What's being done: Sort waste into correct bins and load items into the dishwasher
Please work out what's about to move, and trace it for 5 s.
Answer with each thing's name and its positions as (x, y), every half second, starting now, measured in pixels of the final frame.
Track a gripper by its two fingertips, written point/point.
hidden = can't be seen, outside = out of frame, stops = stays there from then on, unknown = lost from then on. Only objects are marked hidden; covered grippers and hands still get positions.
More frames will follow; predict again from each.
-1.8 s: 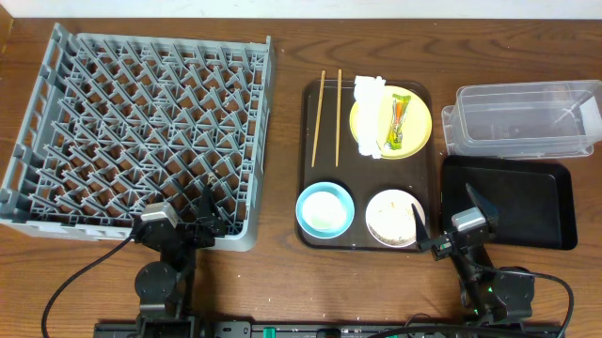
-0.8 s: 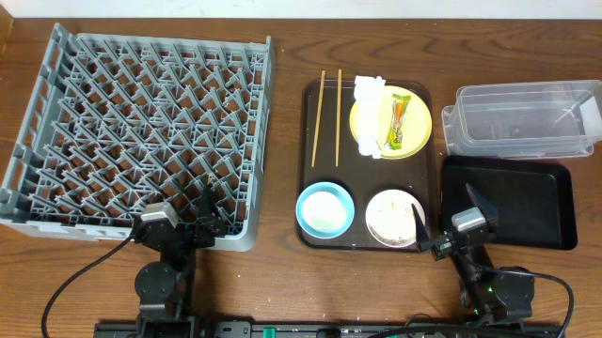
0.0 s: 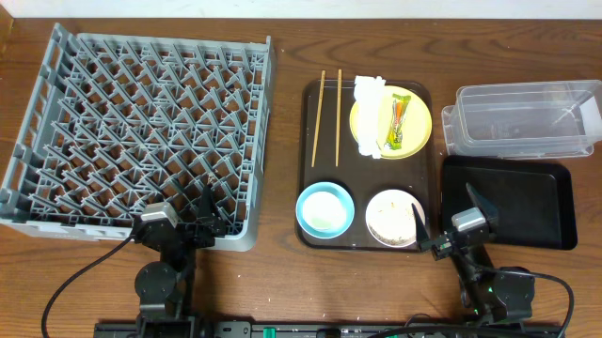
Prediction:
white paper napkin: (369, 115) (369, 115) (369, 115) (369, 115) (369, 115) (395, 110) (421, 104) (475, 119) (512, 131) stops
green and orange snack wrapper: (398, 122) (398, 122) (398, 122) (398, 122) (398, 122) (398, 122) (398, 122) (398, 122) (398, 122) (398, 122) (436, 110)
robot's left gripper: (162, 197)/(206, 189) (152, 183)/(199, 178) (143, 135)/(196, 129) (174, 125)/(221, 117) stops
robot's right gripper: (414, 205)/(464, 186) (427, 194)/(484, 177) (426, 142)/(480, 122) (379, 111)/(417, 101) (355, 116)/(382, 114) (368, 124)/(370, 124) (413, 90)/(413, 90) (513, 103)/(523, 120) (428, 79)/(453, 91) (382, 115)/(406, 118) (409, 115)/(409, 115)

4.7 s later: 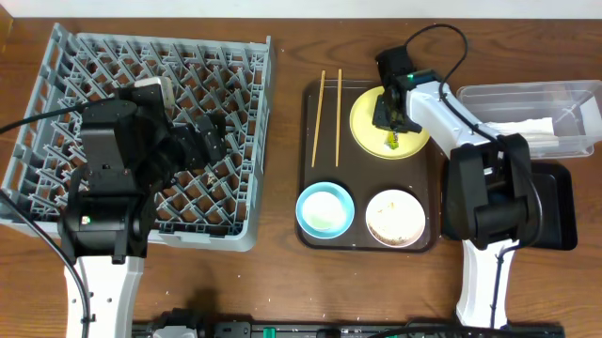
green and orange snack wrapper: (395, 122) (463, 101) (489, 125) hidden (489, 125) hidden hidden hidden hidden hidden hidden
white cup: (325, 209) (325, 209) (325, 209) (325, 209) (325, 209) (330, 178) (340, 127) (324, 125) (308, 124) (283, 121) (246, 117)
robot's left gripper: (174, 125)/(222, 117) (174, 125)/(222, 117) (174, 125)/(222, 117) (176, 133)/(223, 124) (158, 137)/(207, 126) (181, 153)/(226, 144) (241, 114)/(267, 115) (283, 108)/(288, 119) (296, 122)/(296, 130) (295, 119)/(297, 127) (267, 107)/(269, 114)
robot's right gripper: (395, 123)/(396, 123) (473, 94)/(473, 94) (492, 115)/(504, 135) (455, 100)/(477, 110) (340, 187)/(358, 178) (337, 205)/(337, 205) (365, 113)/(365, 113) (340, 94)/(340, 94) (323, 98)/(323, 98) (307, 102)/(307, 102) (331, 88)/(344, 73)

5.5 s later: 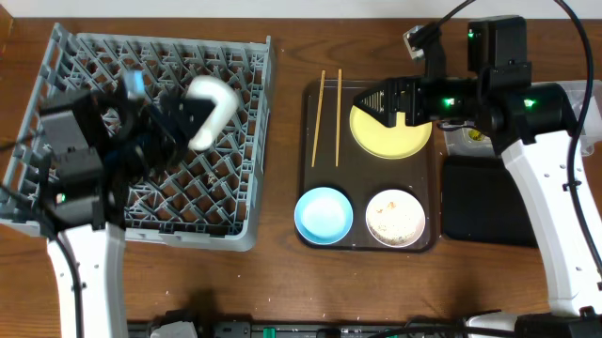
white cup: (209, 113) (125, 191) (107, 196) (112, 203) (116, 209) stops
pale pink bowl: (395, 218) (395, 218) (395, 218) (395, 218) (396, 218) (401, 217) (406, 215) (431, 201) (468, 178) (476, 173) (484, 168)
rice and food scraps: (395, 220) (395, 220) (395, 220) (395, 220) (396, 220) (401, 219) (405, 218) (431, 205) (471, 185) (474, 194) (476, 204)
robot's left gripper: (197, 126)/(209, 105) (103, 207)/(128, 179) (100, 209)/(121, 182) (99, 217)/(125, 180) (127, 182)/(157, 153) (159, 165)/(199, 151) stops
robot's right gripper: (356, 100)/(385, 96) (357, 102)/(393, 97) (359, 107)/(396, 102) (363, 118)/(403, 116) (366, 160)/(396, 161) (363, 209)/(380, 211) (376, 213)/(376, 213) (380, 170)/(380, 170) (462, 167)/(462, 167) (481, 170)/(481, 170) (488, 167)/(488, 167)

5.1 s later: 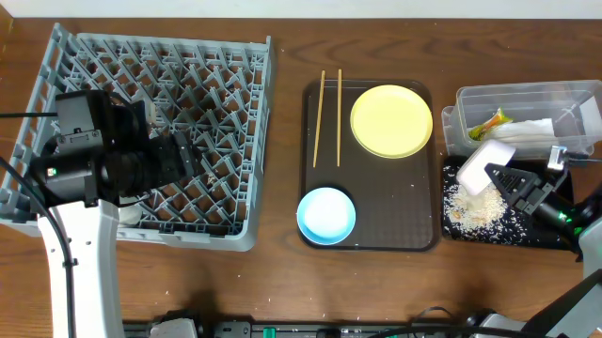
pale pink bowl: (485, 167) (483, 171) (482, 173) (465, 181) (449, 189) (433, 197) (398, 205) (391, 206) stops
robot's left gripper: (160, 168)/(199, 154) (160, 167)/(199, 154) (160, 168)/(199, 154) (160, 168)/(199, 154) (160, 167)/(199, 154) (160, 167)/(198, 154) (160, 167)/(198, 154) (198, 153)/(238, 151) (284, 95)/(317, 102) (320, 111)/(346, 118) (317, 122)/(338, 128)
robot's right gripper: (487, 167)/(487, 167) (487, 168)/(487, 168) (486, 169)/(486, 169) (482, 170)/(482, 170) (466, 163)/(466, 163) (401, 196)/(401, 196) (364, 211)/(387, 205) (405, 121)/(431, 125) (425, 123)/(453, 135) stops

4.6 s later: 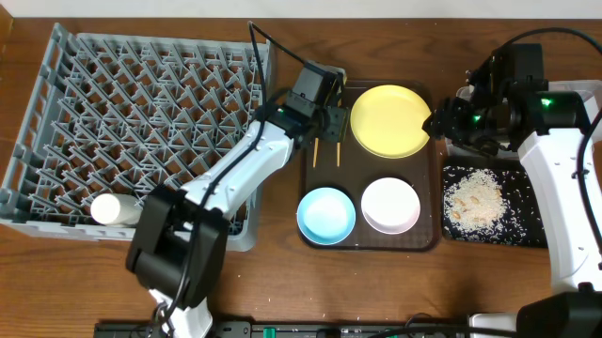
wooden chopstick: (318, 118) (318, 118) (322, 119) (311, 112) (252, 122) (246, 140) (241, 169) stops
wooden chopstick: (339, 118) (339, 118) (339, 118) (344, 119) (344, 119) (344, 119) (344, 119) (344, 119) (345, 120) (345, 120) (278, 84)
robot's left gripper: (320, 112)/(345, 118) (317, 123)/(336, 129) (320, 130)/(327, 131) (319, 110)/(321, 111) (246, 132)/(248, 132) (241, 142)/(246, 143) (258, 118)/(272, 120) (324, 130)/(340, 135) (338, 149)/(344, 151) (330, 145)/(331, 145) (264, 127)/(265, 127)

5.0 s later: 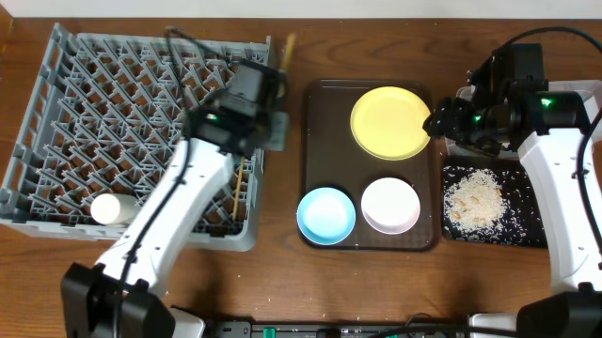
pale pink bowl: (390, 206) (390, 206) (390, 206) (390, 206) (391, 206) (388, 191) (380, 152) hidden (202, 90) (208, 74) (212, 82)
wooden chopstick: (278, 84) (250, 133) (248, 139) (246, 143) (246, 143) (246, 143) (246, 143) hidden (246, 143) stops
robot's left gripper: (264, 127)/(265, 127) (238, 153)/(241, 153) (242, 132)/(266, 134) (338, 146)/(360, 158) (370, 182)/(386, 195) (375, 193)/(376, 194) (352, 131)/(353, 132) (209, 97)/(211, 97) (187, 81)/(188, 81) (190, 67)/(191, 67) (193, 75)/(195, 76)
robot's right gripper: (425, 125)/(458, 138) (425, 125)/(459, 138) (446, 122)/(482, 139) (514, 127)/(552, 162) stops

